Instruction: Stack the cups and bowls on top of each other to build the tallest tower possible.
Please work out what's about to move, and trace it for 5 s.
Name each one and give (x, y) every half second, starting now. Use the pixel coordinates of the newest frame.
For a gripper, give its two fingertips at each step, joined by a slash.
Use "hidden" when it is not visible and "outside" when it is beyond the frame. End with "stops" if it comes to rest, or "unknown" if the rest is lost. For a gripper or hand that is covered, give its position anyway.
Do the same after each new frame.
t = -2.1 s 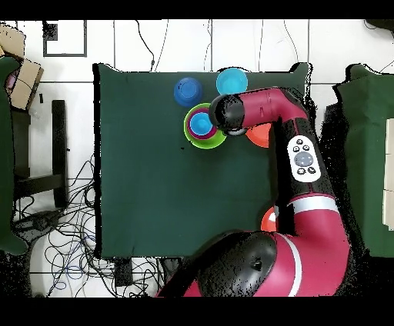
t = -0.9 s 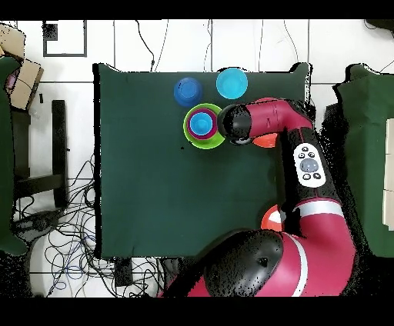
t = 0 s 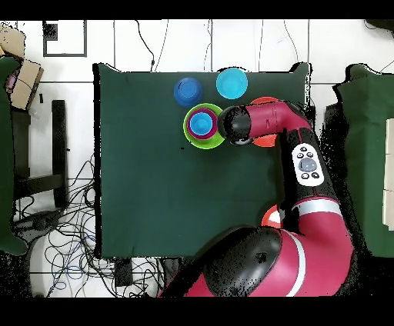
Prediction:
red shallow bowl: (267, 122) (267, 122) (266, 121) (263, 125) (254, 130) (240, 143) (225, 149) (220, 153) (219, 156) (216, 156) (211, 159)
gripper: (244, 127)/(244, 127) (244, 126)/(244, 126) (244, 125)/(244, 125) (242, 125)/(242, 125) (234, 128)/(234, 128) (219, 145)/(219, 145) (196, 151)/(196, 151) (190, 155)/(190, 155) (192, 156)/(192, 156) (191, 157)/(191, 157) (189, 156)/(189, 156)

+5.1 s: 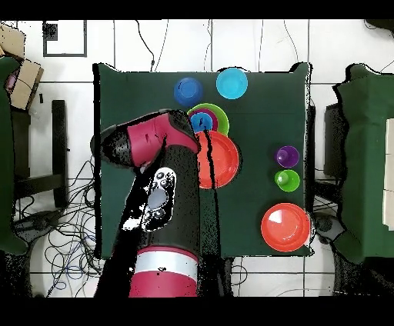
red shallow bowl: (209, 159) (201, 169) (201, 182) (204, 188) (201, 188) (205, 171) (207, 155) (204, 137) (199, 135) (199, 135) (200, 130)
gripper: (185, 158)/(185, 158) (178, 166)/(178, 166) (178, 178)/(178, 178) (181, 185)/(181, 185) (178, 184)/(178, 184) (182, 163)/(182, 163) (188, 137)/(188, 137) (182, 126)/(182, 126) (178, 125)/(178, 125) (178, 125)/(178, 125) (179, 119)/(179, 119)

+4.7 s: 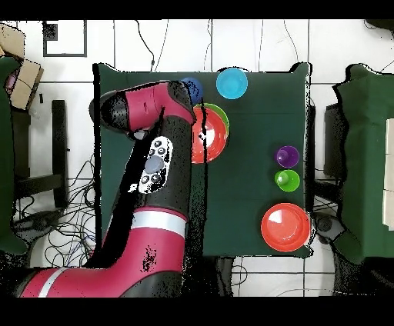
red shallow bowl: (199, 135) (201, 128) stops
gripper: (178, 125)/(178, 125) (181, 115)/(181, 115) (182, 114)/(182, 114) (182, 114)/(182, 114) (177, 110)/(187, 114) (176, 107)/(187, 111) (171, 104)/(182, 109) (154, 109)/(167, 115) (144, 121)/(158, 128) (141, 139)/(155, 146) (136, 142)/(150, 149)

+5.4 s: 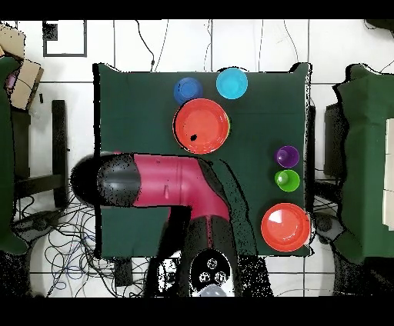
gripper: (139, 164)/(152, 171) (149, 176)/(162, 184) (156, 172)/(169, 180) (185, 164)/(199, 171) (196, 162)/(210, 169) (210, 164)/(224, 168) (246, 164)/(260, 167) (250, 163)/(264, 165) (239, 154)/(253, 154) (249, 151)/(262, 152) (257, 155)/(270, 155)

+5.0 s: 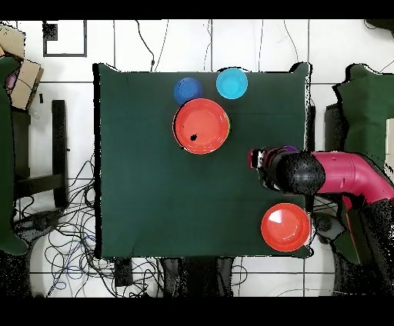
gripper: (257, 155)/(270, 155) (259, 161)/(271, 161) (268, 164)/(280, 165) (274, 164)/(286, 165) (269, 162)/(281, 162) (263, 162)/(275, 162) (265, 166)/(277, 166) (273, 170)/(285, 170) (276, 174)/(288, 174) (271, 176)/(283, 175) (265, 183)/(277, 180)

